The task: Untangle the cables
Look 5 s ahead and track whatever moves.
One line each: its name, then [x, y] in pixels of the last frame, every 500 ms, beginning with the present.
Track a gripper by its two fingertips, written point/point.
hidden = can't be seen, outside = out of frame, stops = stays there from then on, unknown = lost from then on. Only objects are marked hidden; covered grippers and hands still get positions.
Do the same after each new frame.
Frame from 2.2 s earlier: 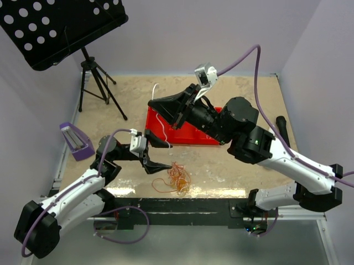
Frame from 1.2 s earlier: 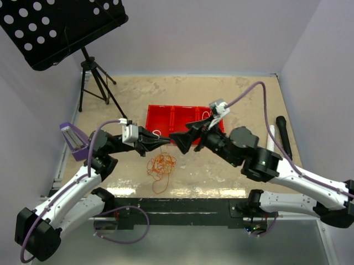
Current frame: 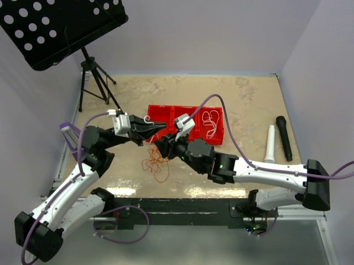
white cable: [152, 135] [151, 135] [150, 128] [140, 111] [115, 106] [130, 113] [141, 118] [145, 122] [154, 120] [183, 106] [206, 102]
orange cable: [157, 163] [161, 162] [168, 171] [164, 168] [163, 173] [165, 174] [166, 174] [166, 173] [168, 171] [171, 169] [171, 169]
yellow cable bundle: [157, 154] [158, 155] [162, 160] [162, 160] [161, 172] [163, 173] stops
robot's left gripper: [166, 124]/[166, 124] [165, 122]/[165, 122] [161, 110]/[161, 110] [147, 71]/[147, 71] [123, 58]/[123, 58] [146, 83]/[146, 83] [154, 98]/[154, 98] [159, 108]/[159, 108] [158, 110]/[158, 110] [159, 104]/[165, 131] [161, 120]/[164, 147]
robot's right gripper: [155, 141]/[161, 137] [152, 142]/[157, 139] [158, 157]/[163, 155] [159, 164]/[166, 162] [160, 175]/[171, 170] [151, 159]/[167, 151] [148, 146]/[167, 132] [137, 139]/[157, 123] [147, 123]/[147, 123] [184, 103]/[184, 103] [206, 106]/[206, 106]

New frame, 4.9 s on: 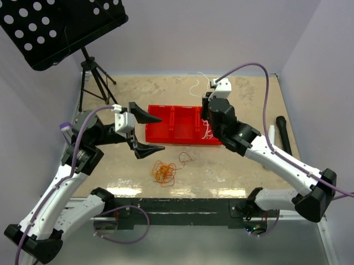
white cable: [205, 100] [208, 105] [206, 112] [207, 118] [208, 123] stops
robot's right gripper: [204, 101]/[204, 101] [213, 100]/[213, 100] [209, 108]/[209, 108] [210, 120]/[210, 120] [209, 126]/[209, 126] [201, 116]/[214, 119] [204, 111]/[209, 113] [206, 111]/[216, 114] [217, 113]/[226, 116] [217, 117]/[225, 119] [220, 119]/[220, 119]

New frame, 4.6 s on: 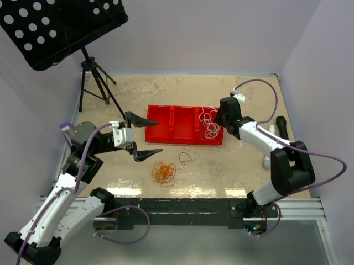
robot's left gripper: [158, 123]/[163, 148] [158, 123]/[163, 148] [158, 124]/[163, 149] [158, 126]/[162, 152] [160, 147]/[160, 163] [161, 162]/[160, 169] [163, 165]/[163, 165] [160, 166]/[160, 166] stops
robot's right gripper: [218, 118]/[224, 120] [220, 119]/[220, 119] [212, 123]/[212, 123] [203, 119]/[214, 122] [194, 117]/[205, 118] [183, 141]/[193, 138] [177, 147]/[186, 142] [179, 157]/[191, 154] [177, 169]/[188, 168] [169, 165]/[179, 166] [173, 162]/[180, 165]

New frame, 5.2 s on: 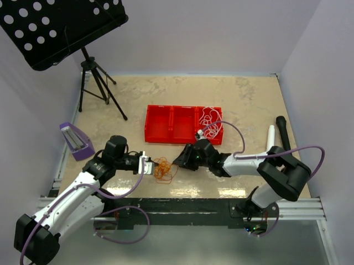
orange cable: [167, 171] [167, 164] [169, 153] [164, 146] [166, 127] [175, 102] [195, 89] [208, 109] [176, 158] [172, 166] [172, 165]
yellow cable bundle: [162, 169] [162, 168] [165, 160] [161, 160] [159, 160] [157, 165] [155, 167] [153, 166] [150, 157] [149, 156] [153, 156]
robot's left gripper: [158, 165]/[158, 165] [158, 143]/[159, 161] [163, 134]/[168, 151] [167, 142]/[169, 147] [166, 147]/[167, 151] [164, 151]/[165, 155] [164, 153]/[165, 156] [162, 154]/[163, 155] [159, 148]/[159, 149] [155, 143]/[155, 144] [155, 143]/[156, 144]
robot's right gripper: [173, 162]/[178, 165] [170, 146]/[170, 146] [164, 133]/[164, 133] [156, 124]/[156, 124] [158, 94]/[158, 94] [184, 53]/[184, 53] [229, 19]/[229, 19] [245, 50]/[245, 50] [196, 141]/[200, 141] [170, 150]/[181, 146] [153, 160]/[162, 152]

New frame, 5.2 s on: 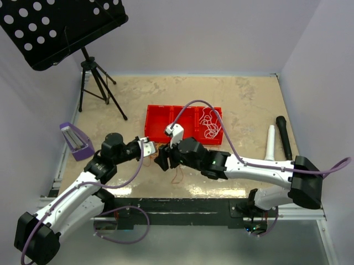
orange cable: [175, 164] [176, 163] [176, 162] [176, 162] [177, 163] [176, 161] [174, 160] [174, 156] [187, 151] [191, 150] [195, 160]
yellow cable bundle: [157, 153] [159, 154] [159, 154] [159, 156] [162, 159] [161, 160] [159, 161] [158, 158] [161, 158] stops
robot's left gripper: [155, 143]/[156, 144] [155, 143]/[156, 145] [155, 143]/[156, 145] [154, 141]/[157, 148] [160, 137]/[167, 154] [164, 144]/[167, 159] [162, 144]/[164, 149] [161, 145]/[162, 149] [158, 145]/[159, 148] stops
robot's right gripper: [155, 160]/[164, 152] [167, 163]/[178, 158] [173, 157]/[183, 154] [175, 154]/[175, 154] [167, 151]/[167, 151] [161, 148]/[161, 148] [157, 150]/[157, 150] [156, 143]/[156, 143] [171, 125]/[171, 125] [191, 114]/[191, 114] [202, 159]/[202, 159]

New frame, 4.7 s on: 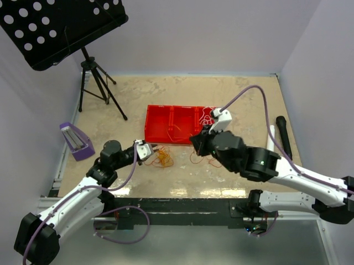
orange cable: [192, 150] [196, 168] stops
robot's left gripper: [157, 146]/[158, 149] [157, 145]/[158, 148] [157, 145]/[158, 148] [157, 146]/[158, 149] [157, 145]/[158, 148] [157, 145]/[158, 149] [157, 145]/[158, 148] [157, 144]/[159, 148] [160, 137]/[164, 149] [174, 133]/[174, 158] [174, 136]/[173, 160]
robot's right gripper: [191, 137]/[191, 137] [206, 164]/[208, 165] [201, 162]/[219, 169] [180, 156]/[199, 151] [182, 156]/[199, 148] [183, 162]/[200, 154] [184, 170]/[199, 165] [186, 165]/[186, 165] [191, 143]/[191, 143] [193, 138]/[193, 138] [206, 161]/[206, 161]

